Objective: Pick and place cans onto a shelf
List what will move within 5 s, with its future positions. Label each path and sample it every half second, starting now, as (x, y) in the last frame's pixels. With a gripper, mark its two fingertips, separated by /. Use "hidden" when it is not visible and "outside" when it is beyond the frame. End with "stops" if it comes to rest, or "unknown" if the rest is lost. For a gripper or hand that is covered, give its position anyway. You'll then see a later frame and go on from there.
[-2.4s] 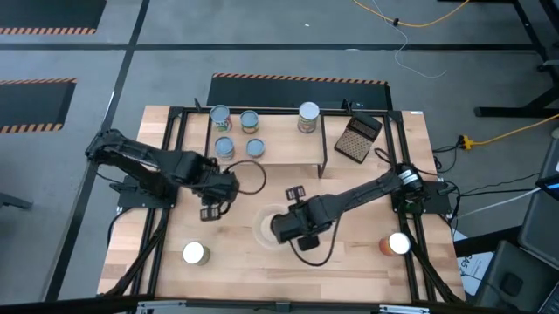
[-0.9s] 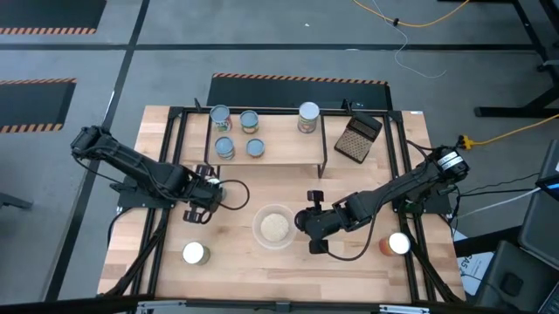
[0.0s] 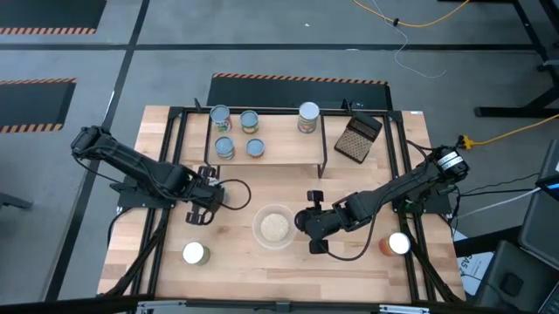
tall teal-label can: (216, 190) (233, 194) (255, 172) (271, 147) (274, 129) (272, 121) stops
robot's left gripper: (213, 199)/(213, 199) (225, 198)/(225, 198) (241, 183)/(241, 183) (266, 149)/(266, 149) (268, 128)/(268, 128) (266, 122)/(266, 122) (267, 122)/(267, 122) (267, 122)/(267, 123) (270, 120)/(270, 121) (273, 125)/(273, 126) (262, 151)/(262, 153)

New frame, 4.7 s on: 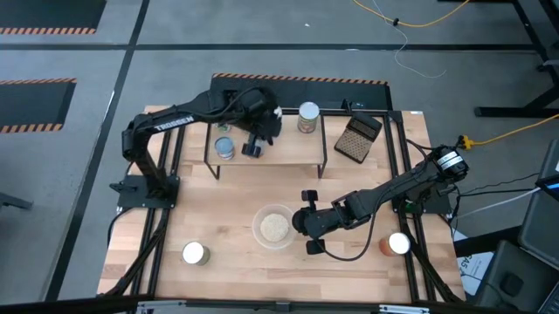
robot's left gripper: (273, 131)/(273, 133) (246, 173)/(246, 175) (226, 209)/(226, 210) (195, 248)/(195, 250) (193, 259)/(195, 263) (197, 258)/(200, 264) (198, 256)/(201, 262) (198, 256)/(201, 260) (199, 258)/(200, 258) (204, 259)/(204, 259) (217, 252)/(217, 252)

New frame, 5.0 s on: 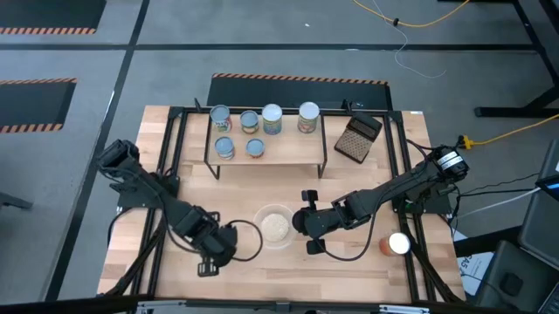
tall green-label can: hidden hidden hidden (263, 183) (271, 159) (276, 147) (279, 147) (279, 147) (277, 147) stops
robot's left gripper: (217, 252)/(217, 252) (227, 234)/(227, 234) (227, 215)/(227, 215) (247, 193)/(247, 193) (259, 163)/(259, 163) (264, 149)/(264, 149) (269, 150)/(269, 150) (269, 151)/(269, 151) (269, 150)/(269, 150) (271, 149)/(271, 150) (275, 147)/(275, 149)
robot's right gripper: (294, 225)/(294, 221) (294, 225)/(294, 221) (294, 225)/(294, 221) (294, 225)/(294, 221) (294, 225)/(294, 221) (294, 209)/(293, 205) (292, 167)/(293, 163) (291, 152)/(293, 148) (289, 149)/(291, 146) stops

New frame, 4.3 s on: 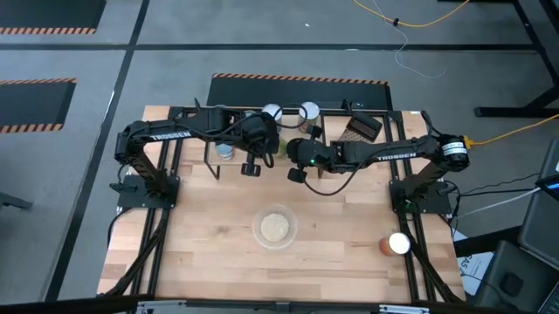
robot's left gripper: (269, 150)/(269, 150) (273, 148)/(273, 149) (274, 148)/(273, 149) (241, 162)/(241, 162) (244, 190)/(244, 190) (252, 201)/(252, 201) (255, 209)/(255, 209) stops
robot's right gripper: (288, 149)/(289, 145) (288, 149)/(289, 145) (288, 155)/(289, 151) (305, 197)/(305, 192) (346, 242)/(345, 238) (352, 255)/(352, 251) (352, 255)/(352, 249) (363, 266)/(364, 258) (388, 272)/(388, 263) (403, 266)/(402, 257) (402, 258)/(402, 249)

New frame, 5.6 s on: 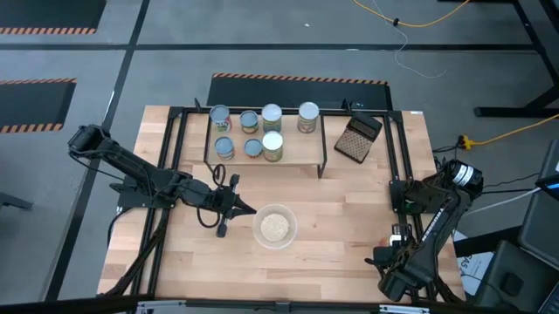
tall red-label can: (395, 244) hidden hidden (314, 222) (302, 183) (304, 158) (311, 145) (309, 145) stops
robot's right gripper: (402, 255)/(401, 250) (395, 256)/(395, 255) (369, 259)/(369, 259) (332, 235)/(332, 235) (312, 188)/(312, 188) (313, 155)/(313, 155) (323, 148)/(323, 148) (321, 148)/(321, 148) (321, 149)/(321, 148) (318, 148)/(319, 147) (316, 148)/(316, 147)

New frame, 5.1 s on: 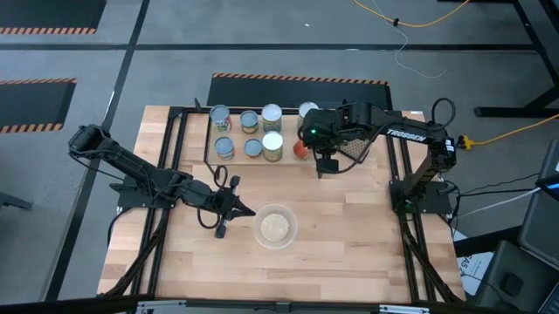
robot's left gripper: (255, 214)/(255, 214) (255, 214)/(255, 214) (255, 214)/(255, 214) (255, 214)/(255, 214) (255, 214)/(255, 214) (255, 215)/(255, 215) (255, 215)/(255, 215) (255, 215)/(255, 215) (260, 204)/(260, 204) (258, 174)/(258, 174) (230, 164)/(230, 164)
robot's right gripper: (316, 148)/(316, 146) (316, 149)/(316, 145) (316, 149)/(316, 145) (316, 153)/(315, 149) (313, 155)/(313, 151) (305, 151)/(305, 150) (303, 149)/(303, 149) (302, 151)/(303, 147) (310, 147)/(310, 142) (337, 159)/(338, 154) (338, 172)/(338, 167)

